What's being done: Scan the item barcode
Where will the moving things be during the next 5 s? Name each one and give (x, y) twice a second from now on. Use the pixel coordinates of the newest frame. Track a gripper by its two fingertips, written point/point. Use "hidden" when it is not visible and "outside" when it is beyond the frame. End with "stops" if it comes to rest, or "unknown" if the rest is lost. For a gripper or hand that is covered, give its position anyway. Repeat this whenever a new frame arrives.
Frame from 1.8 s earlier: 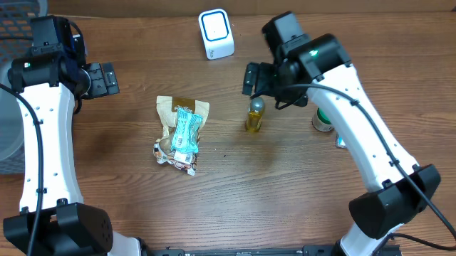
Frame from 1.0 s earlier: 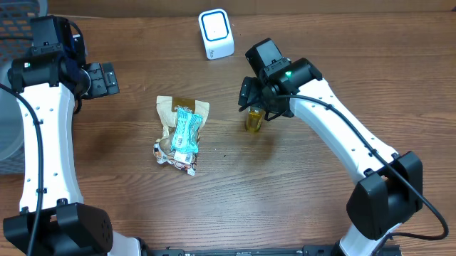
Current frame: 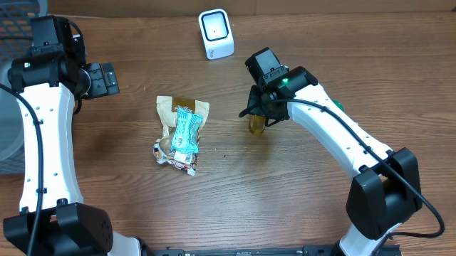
robot's right gripper: (256, 108)/(270, 110) (251, 109)/(274, 109) (244, 92)/(280, 89) (248, 107)/(283, 103) (250, 112)/(279, 109) (249, 112)/(282, 108) (252, 115)/(278, 112) (255, 115)/(276, 113) (254, 115)/(275, 113) stops

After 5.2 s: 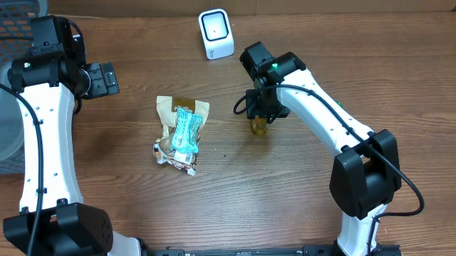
yellow liquid bottle with silver cap: (261, 119) (260, 114) (247, 114) (219, 131) (221, 147) (222, 156) (221, 158) (215, 169) (218, 157) (231, 112) (234, 70)
robot's right gripper: (254, 115)/(272, 114) (257, 114)/(268, 114) (254, 94)/(265, 94) (231, 123)/(236, 121) (238, 145)/(242, 142) (238, 146)/(241, 143) (238, 149)/(241, 146) (230, 160)/(233, 157) (230, 154)/(233, 149) (239, 108)/(248, 104) (242, 67)/(252, 63)

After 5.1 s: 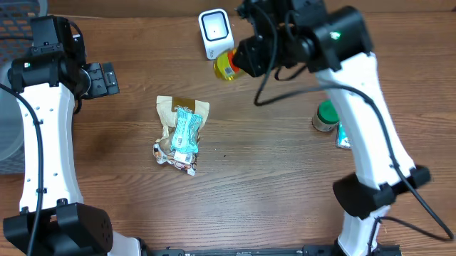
yellow liquid bottle with silver cap: (234, 63) (229, 48) (233, 33) (230, 28) (225, 29) (224, 30) (224, 30) (238, 31) (274, 33) (358, 49) (379, 82)
robot's right gripper: (238, 61)/(248, 56) (229, 49)/(236, 42) (223, 13)/(230, 5) (218, 3)/outside (219, 15)/(224, 7) (221, 16)/(226, 8) (221, 18)/(226, 10) (224, 12)/(230, 5) (276, 8)/(287, 4) (371, 47)/(382, 50) (380, 77)/(389, 81)

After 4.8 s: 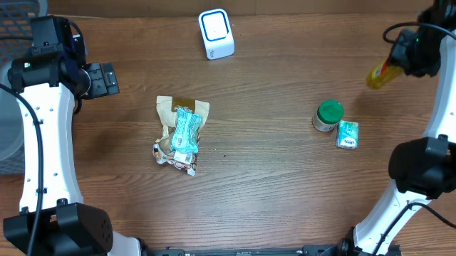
yellow liquid bottle with silver cap: (386, 72) (368, 97) (364, 99) (357, 95) stops
robot's left gripper: (71, 93)/(112, 84) (71, 93)/(112, 84) (71, 93)/(112, 84) (71, 93)/(112, 84) (71, 93)/(112, 84) (71, 93)/(112, 84) (71, 93)/(112, 84) (71, 93)/(112, 84) (71, 93)/(112, 84) (71, 93)/(112, 84) (93, 85)/(126, 73)
robot's right gripper: (390, 66)/(400, 70) (369, 90)/(378, 95) (366, 91)/(378, 96) (352, 87)/(364, 91) (355, 87)/(368, 91) (350, 86)/(373, 92) (356, 70)/(382, 77) (299, 66)/(323, 70) (216, 105)/(239, 104) (205, 120)/(237, 118) (226, 113)/(258, 115)

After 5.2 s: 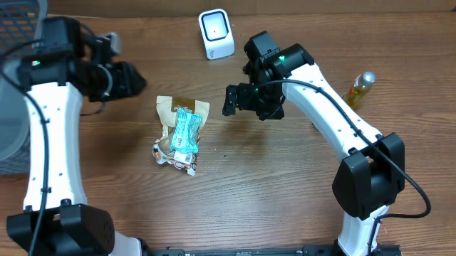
teal snack packet: (186, 131) (186, 131) (186, 131) (187, 131) (190, 131) (209, 131) (219, 131) (222, 128) stops
robot's left gripper: (135, 89)/(151, 86) (164, 130)/(180, 130) (170, 140)/(184, 140) (173, 140)/(184, 140) (181, 140)/(181, 140) (200, 139)/(201, 139) (213, 137)/(214, 137) stops
robot's right gripper: (227, 114)/(259, 117) (223, 121)/(254, 125) (214, 119)/(241, 123) (197, 128)/(220, 129) (194, 130)/(217, 131) (211, 127)/(232, 130) (226, 122)/(240, 126) (225, 121)/(233, 123) (222, 118)/(232, 119) stops

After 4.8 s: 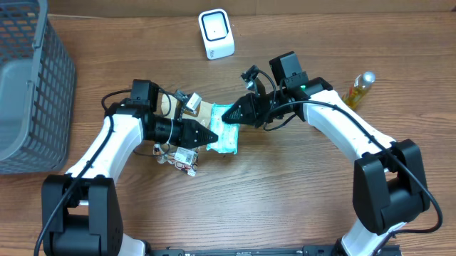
teal snack packet: (224, 129) (222, 129) (231, 133) (235, 143) (237, 151) stops
robot's left gripper: (216, 138)/(216, 138) (214, 139)/(214, 139) (203, 140)/(207, 140) (198, 139)/(203, 139) (204, 142)/(210, 142) (207, 140)/(213, 140) (229, 137)/(233, 138) (230, 135)/(233, 136) (225, 127)/(230, 127) (236, 134)/(240, 135) (234, 134)/(239, 135)
robot's right gripper: (225, 119)/(230, 119) (228, 118)/(228, 118) (235, 124)/(236, 124) (242, 132)/(242, 132) (234, 142)/(252, 140) (244, 138)/(253, 138) (254, 158)/(254, 158) (252, 167)/(252, 167) (257, 146)/(262, 147) (254, 148)/(254, 148) (244, 159)/(244, 159)

